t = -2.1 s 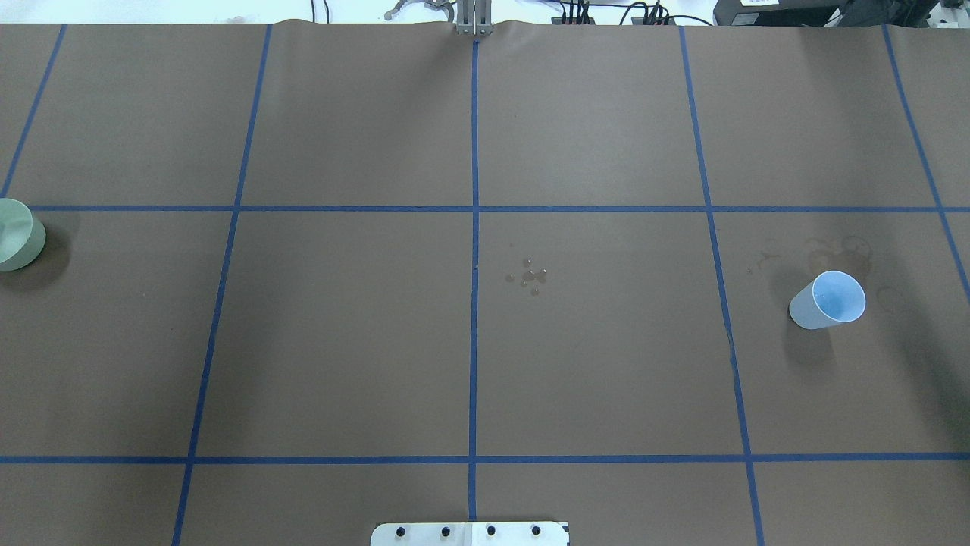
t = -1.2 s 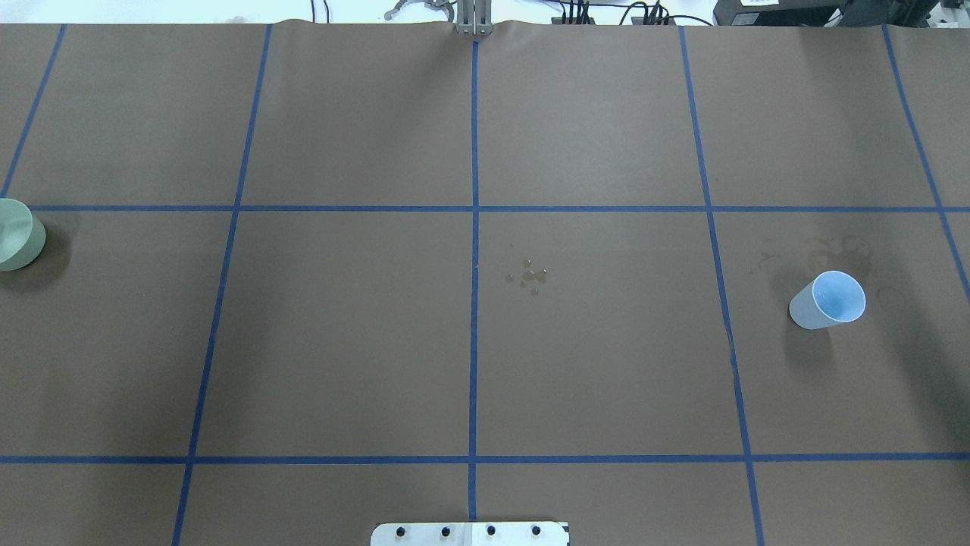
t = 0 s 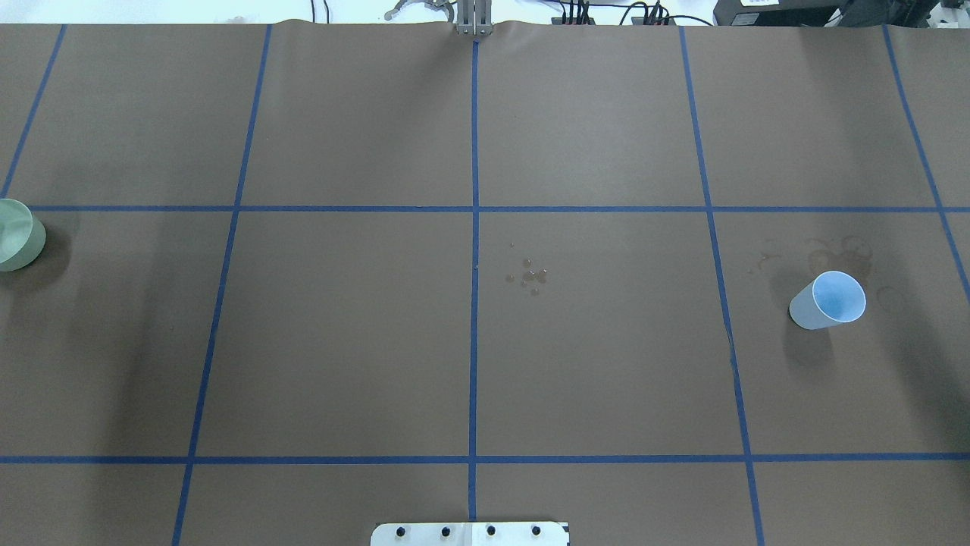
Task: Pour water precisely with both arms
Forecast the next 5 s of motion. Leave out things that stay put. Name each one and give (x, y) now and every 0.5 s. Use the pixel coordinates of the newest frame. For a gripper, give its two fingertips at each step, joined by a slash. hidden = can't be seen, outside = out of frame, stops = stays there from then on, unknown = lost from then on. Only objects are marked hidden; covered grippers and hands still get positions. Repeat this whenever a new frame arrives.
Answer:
pale green bowl: (8, 235) (8, 235) (8, 235) (18, 224) (78, 184) (264, 184) (425, 212) (457, 228) (467, 235) (470, 242) (472, 250)
robot's left gripper: outside outside outside outside (33, 190)/(34, 190) (219, 188)/(220, 188) (395, 226)/(397, 225) (422, 241)/(423, 240) (433, 248)/(434, 247) (437, 256)/(438, 256) (438, 262)/(440, 261)

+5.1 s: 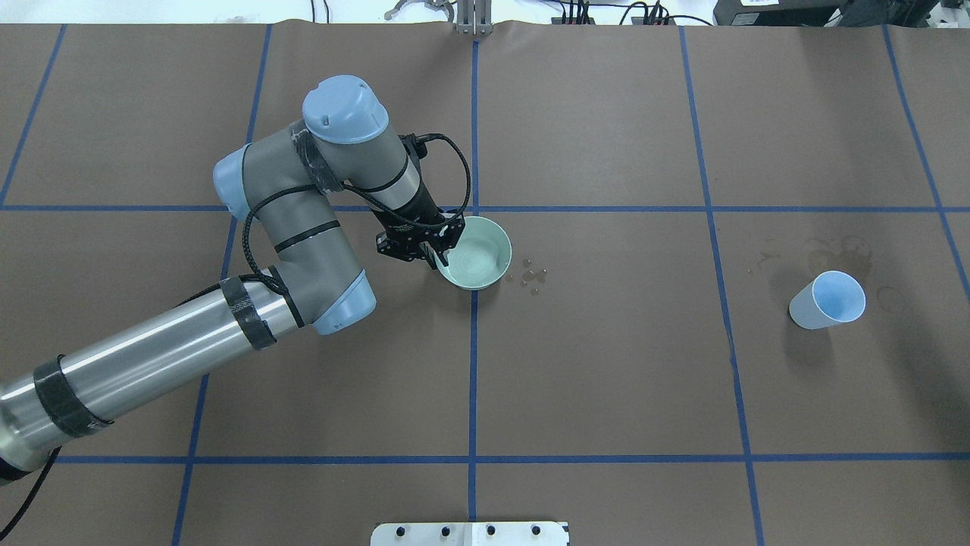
robot's left gripper: (436, 263)/(442, 262) (428, 248)/(460, 238) (387, 226)/(435, 208) (357, 234)/(409, 215) (351, 238)/(405, 218) (350, 237)/(404, 217) (347, 237)/(402, 217) stops
robot's right gripper: outside outside (959, 230)/outside (875, 273)/(912, 250) (880, 306)/(911, 273) (878, 308)/(909, 273) (862, 310)/(897, 278) (832, 321)/(869, 291) (829, 325)/(867, 295) (818, 328)/(855, 298) (807, 323)/(845, 294)

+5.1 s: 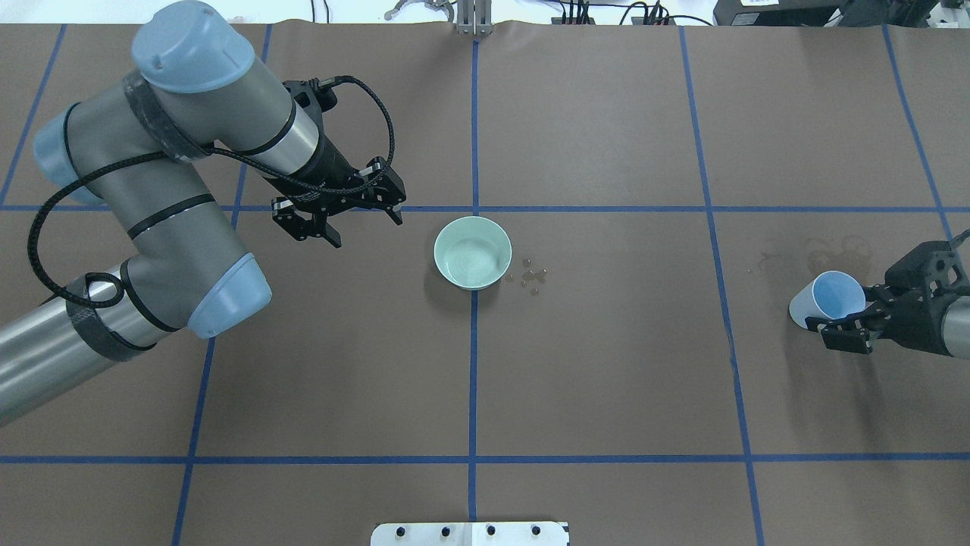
light blue cup: (828, 300) (828, 300) (827, 300) (822, 297) (817, 295) (798, 282) (714, 240) (619, 210) (570, 216) (530, 216) (516, 204)
robot's left gripper: (341, 240)/(397, 220) (340, 239)/(397, 219) (340, 239)/(396, 218) (340, 239)/(396, 219) (340, 239)/(397, 218) (340, 237)/(396, 216) (320, 223)/(376, 202) (264, 206)/(320, 188) (231, 199)/(286, 183) (219, 206)/(274, 190) (187, 208)/(243, 195)
robot's right gripper: (805, 323)/(843, 294) (801, 323)/(838, 295) (802, 318)/(839, 291) (798, 314)/(834, 287) (796, 309)/(824, 287) (775, 298)/(803, 275) (690, 249)/(723, 229) (579, 225)/(615, 206) (534, 240)/(568, 215) (507, 234)/(533, 199) (510, 226)/(514, 182)

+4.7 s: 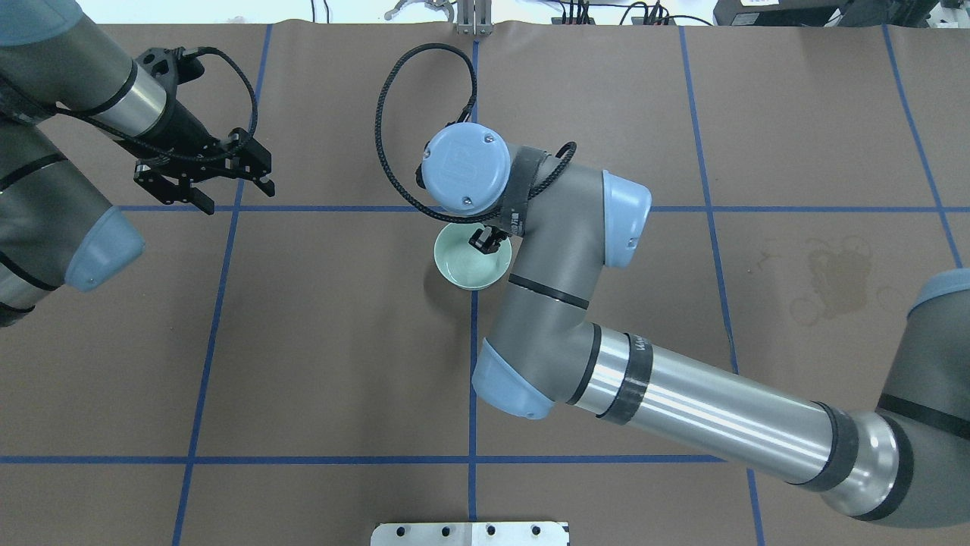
light blue cup: (517, 211) (515, 198) (512, 197) (509, 195) (505, 190) (550, 191) (637, 187) (727, 192) (801, 218) (875, 243) (923, 264)
robot's left gripper: (206, 208)/(262, 194) (174, 207)/(230, 195) (170, 207)/(226, 195) (169, 208)/(226, 195) (169, 207)/(226, 195) (170, 206)/(227, 193) (170, 205)/(227, 192) (171, 203)/(228, 190) (175, 202)/(233, 188) stops
robot's right gripper: (507, 231)/(526, 191) (513, 221)/(509, 177) (514, 224)/(501, 180) (516, 221)/(500, 176) (515, 216)/(498, 171) (529, 208)/(535, 163) (619, 198)/(656, 167) (720, 207)/(763, 190) (829, 243)/(870, 235) (883, 259)/(922, 256) (898, 266)/(936, 265)

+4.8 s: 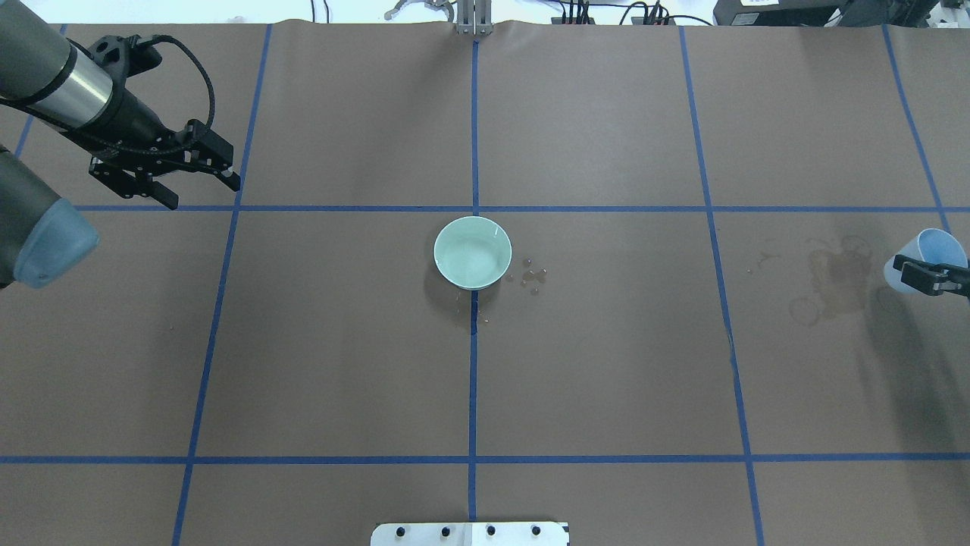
light blue cup: (926, 261) (917, 270) (908, 279) (901, 283) stops
robot's left gripper: (179, 202)/(236, 186) (178, 203)/(236, 187) (176, 204)/(234, 188) (175, 204)/(234, 188) (176, 204)/(234, 188) (176, 204)/(234, 188) (183, 201)/(241, 185) (248, 213)/(307, 196) (345, 224)/(402, 211) (389, 245)/(443, 235) (404, 257)/(453, 246)
robot's right gripper: (898, 263)/(938, 261) (885, 278)/(923, 276) (878, 282)/(916, 279) (872, 284)/(910, 282) (869, 286)/(920, 282) (873, 280)/(925, 276) (909, 262)/(960, 259) (923, 216)/outside (964, 159)/outside outside outside

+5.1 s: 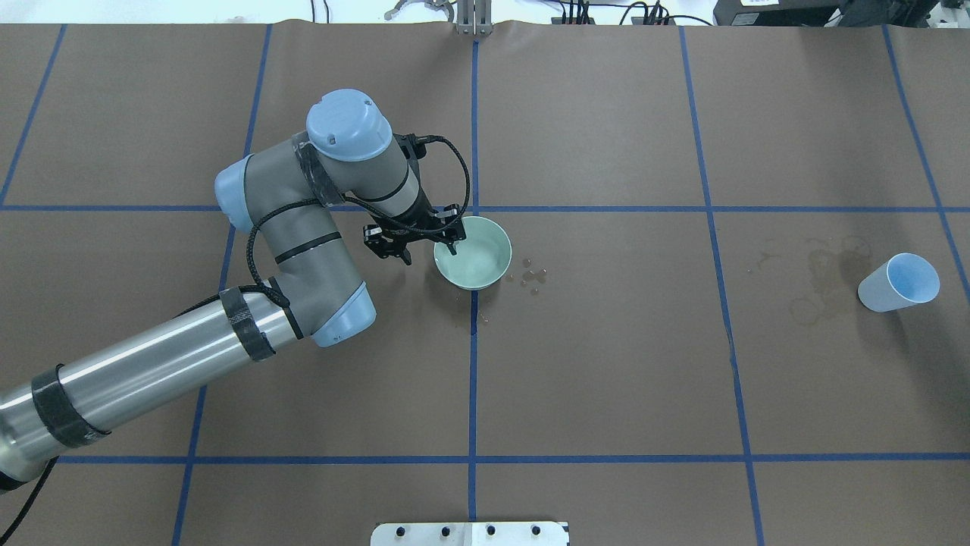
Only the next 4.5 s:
pale green bowl: (473, 252) (450, 245) (398, 229) (304, 234) (169, 260) (89, 278) (83, 282) stops
robot's left gripper: (407, 258)/(453, 249) (436, 256)/(438, 255) (409, 231)/(410, 231) (232, 241)/(234, 241) (93, 267)/(94, 267) (52, 276)/(53, 276) (46, 280)/(47, 280) (35, 278)/(56, 280) (9, 238)/(61, 242) outside

